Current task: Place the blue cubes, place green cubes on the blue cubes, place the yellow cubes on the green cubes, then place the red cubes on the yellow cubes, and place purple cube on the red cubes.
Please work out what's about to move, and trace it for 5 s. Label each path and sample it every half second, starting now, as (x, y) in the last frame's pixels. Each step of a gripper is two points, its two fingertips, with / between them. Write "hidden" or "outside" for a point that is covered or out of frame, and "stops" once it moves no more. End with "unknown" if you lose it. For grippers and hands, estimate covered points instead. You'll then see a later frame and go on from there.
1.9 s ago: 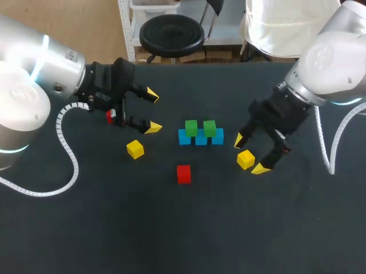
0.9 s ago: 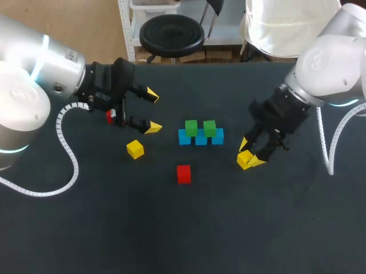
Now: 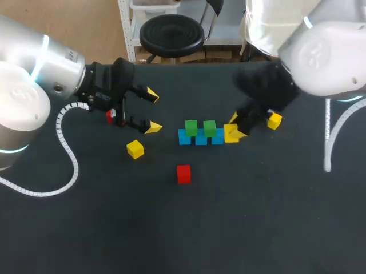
yellow cube: (232, 133) (212, 122) (210, 119) (206, 120) (204, 122) (203, 123) (203, 122) (202, 119) (202, 119) (201, 119) (202, 122)
robot's right gripper: (234, 136)/(233, 127) (213, 125)/(214, 116) (213, 124)/(214, 115) (206, 121)/(206, 112) (206, 125)/(207, 116) (205, 126)/(205, 118) (205, 126)/(206, 117) (204, 122)/(205, 114) (204, 122)/(204, 113) (203, 121)/(204, 113) (204, 125)/(205, 116)

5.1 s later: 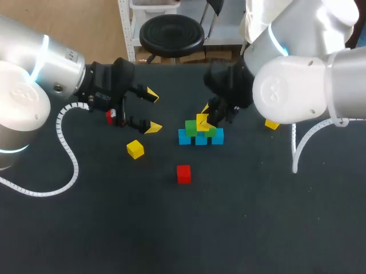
robot's right gripper: (204, 125)/(205, 116) (203, 122)/(204, 114) (202, 121)/(202, 113) (202, 122)/(202, 113) (201, 121)/(202, 112) (201, 121)/(201, 113) (201, 126)/(202, 108) (208, 123)/(208, 97) (224, 124)/(223, 97) (230, 125)/(231, 99) (274, 137)/(281, 111)

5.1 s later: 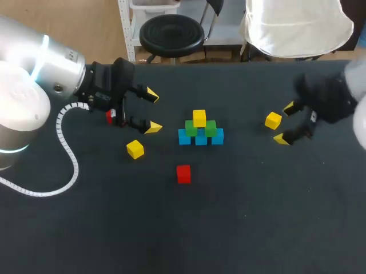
yellow cube: (273, 120) (273, 120) (273, 120) (273, 120) (273, 120) (273, 120) (273, 120) (273, 120) (272, 119) (266, 116) (260, 114)
robot's right gripper: (278, 139)/(287, 114) (281, 143)/(290, 117) (283, 134)/(295, 109) (283, 133)/(294, 109) (279, 131)/(289, 108) (273, 132)/(284, 110) (275, 128)/(282, 112) (275, 123)/(279, 115) (275, 121)/(277, 114) (269, 110)/(270, 101) (271, 108)/(272, 99)

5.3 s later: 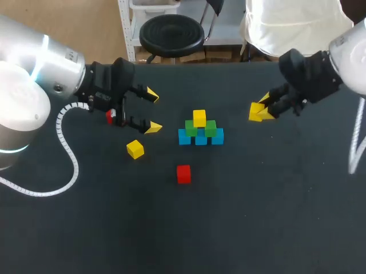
yellow cube: (257, 112) (240, 116) (233, 118) (224, 119) (217, 121) (219, 123) (217, 120) (216, 120) stops
robot's right gripper: (261, 115)/(262, 106) (243, 123)/(243, 114) (238, 121)/(237, 112) (229, 122)/(228, 115) (221, 122)/(220, 114) (224, 126)/(223, 118) (222, 122)/(221, 114) (220, 122)/(218, 114) stops

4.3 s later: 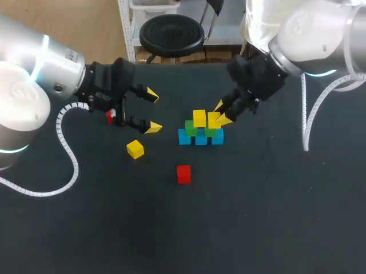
robot's right gripper: (219, 122)/(217, 115) (218, 122)/(217, 114) (218, 122)/(217, 114) (217, 122)/(216, 113) (219, 125)/(217, 103) (235, 125)/(234, 108) (228, 120)/(228, 119) (224, 119)/(224, 119) (223, 117)/(223, 117) (223, 121)/(223, 121) (222, 121)/(222, 121)

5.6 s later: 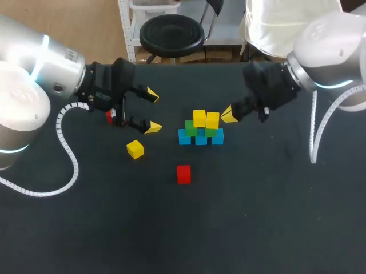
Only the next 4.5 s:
robot's right gripper: (224, 119)/(224, 119) (223, 117)/(223, 117) (222, 116)/(222, 116) (222, 116)/(222, 116) (221, 115)/(221, 114) (224, 113)/(224, 113) (237, 122)/(236, 107) (238, 124)/(235, 102) (247, 125)/(243, 103) (247, 125)/(243, 103)

